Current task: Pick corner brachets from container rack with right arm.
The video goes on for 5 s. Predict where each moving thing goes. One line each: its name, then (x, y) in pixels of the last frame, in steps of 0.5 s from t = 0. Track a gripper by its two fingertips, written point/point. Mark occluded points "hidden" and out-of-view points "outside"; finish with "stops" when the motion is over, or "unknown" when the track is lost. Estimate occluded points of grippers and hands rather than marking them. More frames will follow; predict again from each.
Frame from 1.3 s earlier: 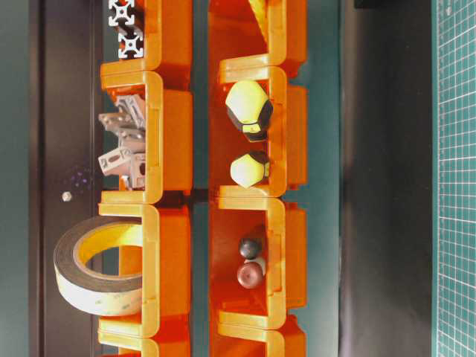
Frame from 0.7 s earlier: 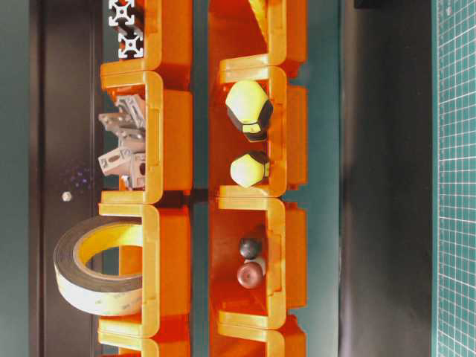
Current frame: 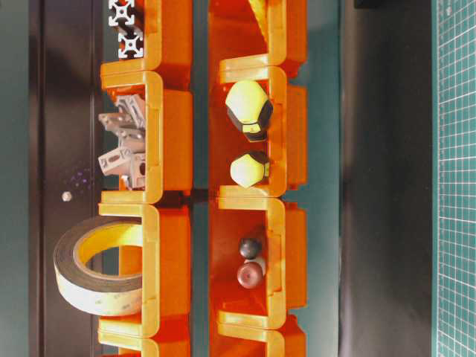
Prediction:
silver metal corner bracket: (116, 122) (116, 122) (116, 122) (117, 121) (119, 120) (111, 121) (76, 120) (20, 113) hidden hidden hidden
black two-finger gripper: outside (60, 96)/(44, 90) (104, 125)/(88, 115) (126, 138)/(109, 121) (138, 144)/(125, 126) (129, 142)/(121, 129) (96, 139)/(87, 128) (46, 132)/(35, 122) outside outside (259, 38)/(280, 20)

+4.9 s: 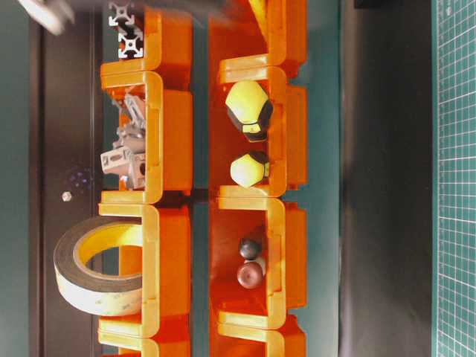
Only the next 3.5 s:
black two-finger gripper: (231, 13)/(247, 0) (355, 124)/(391, 90) (425, 199)/(475, 136) (406, 209)/(473, 128) (333, 167)/(410, 105) (158, 38)/(197, 0) outside outside

